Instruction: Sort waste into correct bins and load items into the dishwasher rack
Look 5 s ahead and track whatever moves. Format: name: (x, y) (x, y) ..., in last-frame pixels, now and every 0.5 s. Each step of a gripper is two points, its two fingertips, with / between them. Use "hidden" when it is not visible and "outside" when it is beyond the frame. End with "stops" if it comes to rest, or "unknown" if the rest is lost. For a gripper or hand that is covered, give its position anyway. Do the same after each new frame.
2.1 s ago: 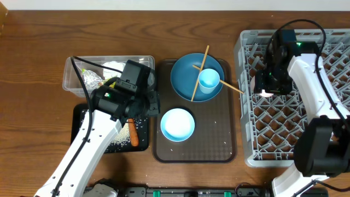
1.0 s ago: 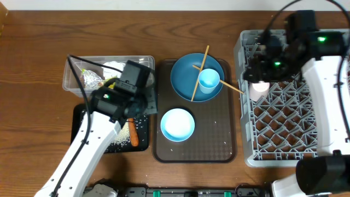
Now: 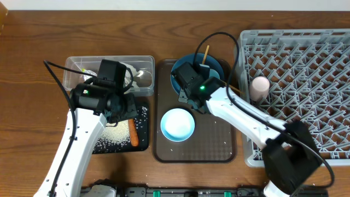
wooden chopstick: (200, 73) (200, 73) (200, 73) (195, 72) (191, 55) (253, 55) (271, 66) (273, 71) (274, 69) (276, 69) (283, 64)
robot's left gripper: (120, 114)/(128, 112) (120, 114)/(128, 112) (120, 114)/(128, 112) (119, 114)/(129, 112) (111, 116)/(136, 110) stops
robot's right gripper: (186, 91)/(199, 94) (187, 91)/(197, 93) (191, 91)/(195, 92) (192, 91)/(192, 91) (189, 80)/(189, 80) (270, 81)/(270, 81) (280, 86)/(280, 86) (280, 89)/(280, 89) (281, 86)/(281, 86) (284, 85)/(284, 85) (288, 81)/(288, 81)

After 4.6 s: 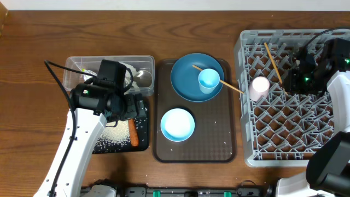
wooden chopstick: (276, 70) (284, 62) (281, 75) (279, 85) (281, 88) hidden hidden (281, 88) stops
wooden chopstick: (218, 79) (218, 79) (218, 79) (218, 79) (218, 79) (218, 79) (218, 79) (218, 74) (255, 67) (282, 70) (278, 89)
robot's right gripper: (283, 85)/(283, 85) (292, 80)/(292, 80) (290, 85)/(295, 86) (275, 81)/(289, 83) (232, 80)/(244, 71) (229, 90)/(237, 81) (230, 91)/(234, 87) (232, 87)/(232, 87) (257, 67)/(257, 67) (294, 86)/(294, 86) (282, 90)/(297, 90)

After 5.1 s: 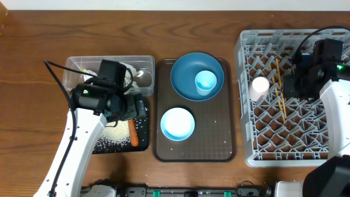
light blue bowl: (177, 124) (177, 124) (177, 124) (177, 124) (177, 116) (224, 79) (274, 47) (278, 51) (284, 52) (290, 50) (282, 50)
robot's left gripper: (109, 116)/(138, 110) (111, 104)/(139, 97) (89, 103)/(117, 92) (79, 106)/(106, 92) stops
robot's right gripper: (282, 89)/(298, 90) (254, 83)/(267, 82) (183, 115)/(193, 106) (164, 141)/(173, 129) (164, 130)/(164, 130) (198, 85)/(198, 85) (281, 42)/(281, 42) (270, 53)/(270, 53) (283, 57)/(283, 57) (285, 53)/(285, 53) (278, 53)/(278, 53)

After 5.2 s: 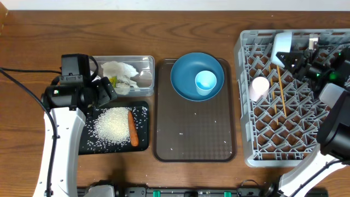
light blue bowl: (282, 49) (294, 40) (298, 38) (297, 39) (297, 40) (297, 41) (294, 41) (288, 40) (283, 40) (281, 42) (284, 49)
robot's right gripper: (278, 54)/(278, 54) (306, 57)/(306, 57) (309, 54)/(309, 54) (300, 38)/(299, 38) outside (272, 7)/(285, 12) (275, 31)/(291, 29) (278, 46)/(279, 46) (266, 42)/(266, 42) (280, 40)/(280, 40) (286, 52)/(286, 52)

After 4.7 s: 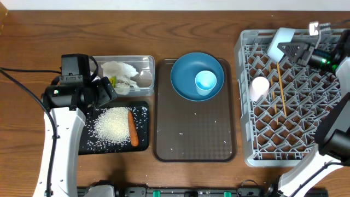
light blue bowl: (281, 44) (287, 51) (290, 64) (293, 66) stops
light blue cup: (206, 83) (206, 83) (206, 83) (206, 83) (206, 83) (206, 83) (206, 83) (206, 79) (206, 75) (206, 71) (204, 67)
robot's left gripper: (79, 106)/(106, 92) (79, 106)/(106, 92) (79, 106)/(106, 92) (79, 106)/(106, 92) (79, 106)/(106, 92) (79, 104)/(106, 90) (136, 82)/(153, 74) (188, 83)/(205, 79) (196, 85)/(197, 84) (192, 70)/(192, 70) (184, 70)/(184, 69)
robot's right gripper: (279, 46)/(279, 46) (286, 55)/(286, 54) (313, 63)/(312, 72) (311, 56)/(323, 67) (214, 66)/(239, 56) (207, 75)/(230, 65) (262, 71)/(292, 68) (270, 76)/(301, 76) (269, 79)/(300, 78) (259, 82)/(286, 78) (242, 91)/(255, 73)

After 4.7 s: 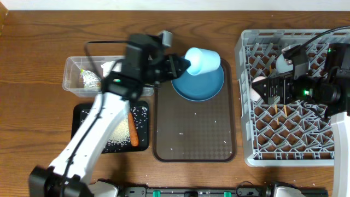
light blue cup: (202, 61) (205, 69) (207, 77) (208, 81) (208, 80) (214, 81) (253, 96) (277, 109) (273, 115) (268, 114) (262, 111)
robot's left gripper: (186, 62)/(187, 62) (188, 74)/(188, 74) (195, 79)/(195, 79) (195, 80)/(195, 79) (195, 80)/(195, 80) (188, 75)/(191, 72) (153, 83)/(161, 77) (132, 97)/(142, 92) (138, 95)/(150, 92) stops
robot's right gripper: (251, 86)/(274, 78) (240, 93)/(249, 72) (221, 104)/(225, 78) (210, 99)/(211, 80) (211, 94)/(212, 78) (214, 90)/(216, 78) (260, 96)/(274, 95) (276, 118)/(293, 120) (268, 118)/(284, 120) (264, 120)/(279, 122) (256, 120)/(284, 125)

